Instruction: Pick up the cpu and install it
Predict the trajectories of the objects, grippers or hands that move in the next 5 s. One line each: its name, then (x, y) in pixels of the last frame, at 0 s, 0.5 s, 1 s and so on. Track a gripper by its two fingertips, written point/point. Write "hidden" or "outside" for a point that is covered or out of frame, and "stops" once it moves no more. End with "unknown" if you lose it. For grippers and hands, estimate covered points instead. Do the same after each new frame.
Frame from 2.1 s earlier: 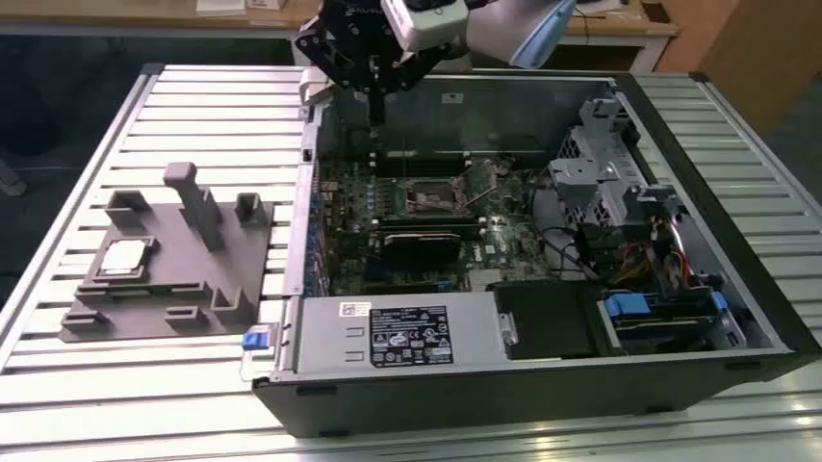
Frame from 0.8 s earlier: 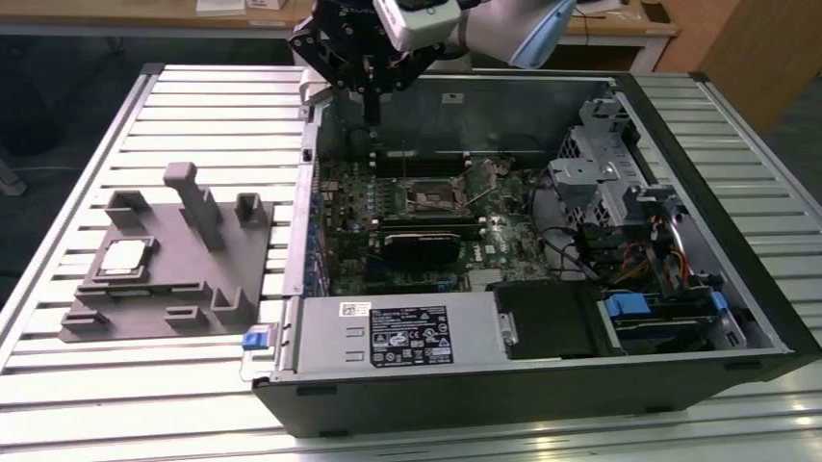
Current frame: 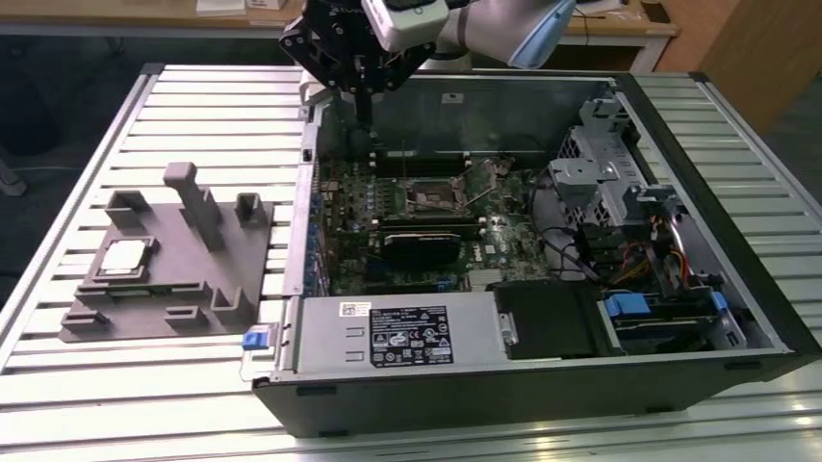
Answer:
gripper: (369, 135)/(369, 135) (364, 135)/(364, 135) (359, 135)/(358, 135) (353, 135)/(352, 135) (345, 135)/(345, 135) (337, 136)/(336, 136) (326, 136)/(325, 136) (313, 137)/(313, 137) (300, 137)/(300, 137) (287, 137)/(286, 137) (272, 137)/(271, 137)

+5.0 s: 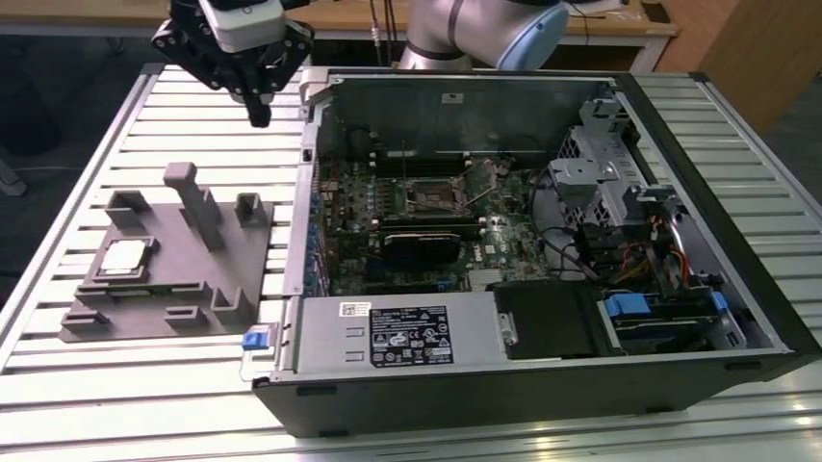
gripper: (272, 137)/(271, 137) (257, 138)/(256, 138) (242, 138)/(241, 138) (227, 139)/(226, 139) (213, 142)/(212, 142) (203, 145)/(203, 145) (196, 150)/(195, 150) (188, 154)/(187, 154) (180, 158)/(179, 158) (174, 163)/(174, 163) (170, 169)/(169, 169)

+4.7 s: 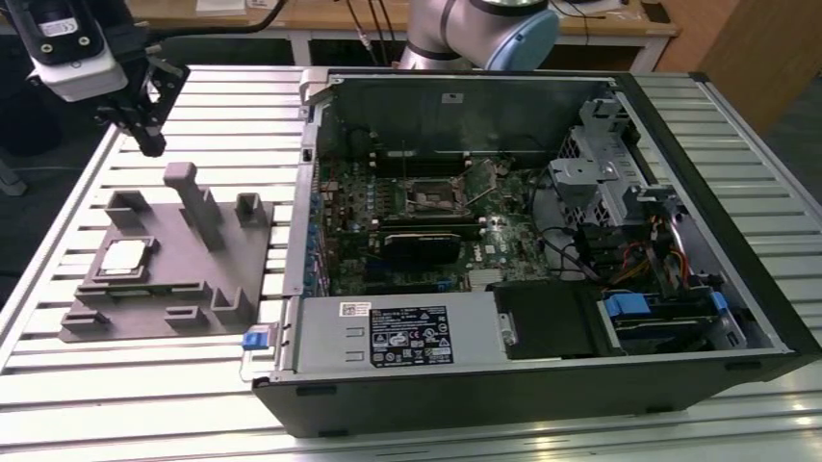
gripper: (173, 165)/(172, 165) (168, 172)/(168, 172) (164, 178)/(164, 178) (158, 184)/(157, 184) (148, 189)/(148, 189) (138, 194)/(137, 194) (133, 197)/(132, 197) stops

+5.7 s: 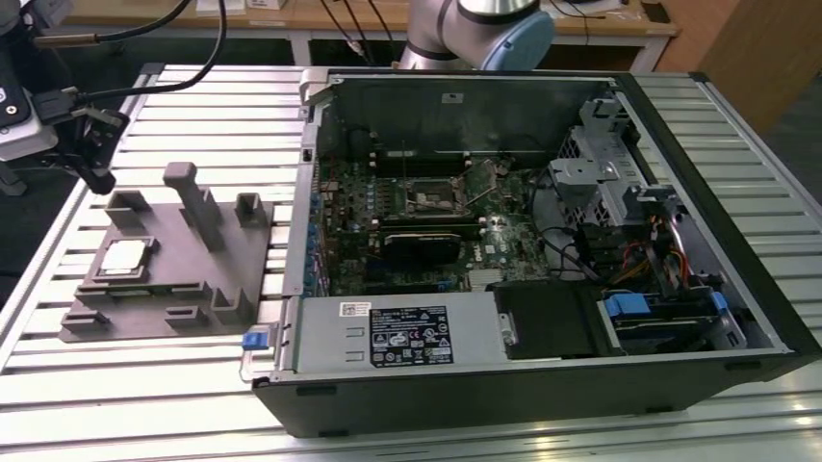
gripper: (124, 202)/(123, 202) (119, 206)/(119, 206) (115, 210)/(114, 210) (112, 214)/(111, 214) (112, 218)/(111, 218) (113, 223)/(113, 223) (116, 228)/(115, 228) (119, 234)/(119, 234) (123, 239)/(122, 239) (126, 244)/(125, 244) (129, 250)/(128, 250)

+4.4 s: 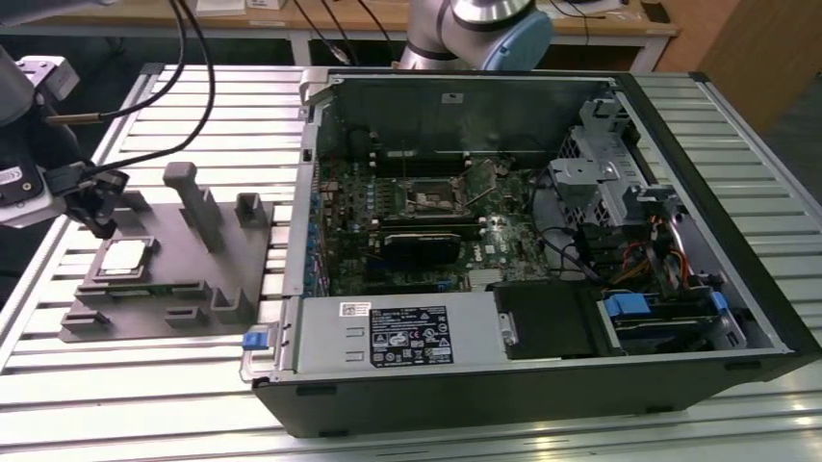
gripper: (125, 243)/(125, 243) (128, 248)/(128, 248) (131, 254)/(131, 254) (134, 259)/(134, 259) (138, 263)/(137, 263) (139, 263)/(139, 263) (140, 262)/(139, 262) (139, 263)/(139, 263) (139, 263)/(138, 263) (146, 263)/(131, 263) (152, 262)/(124, 262)

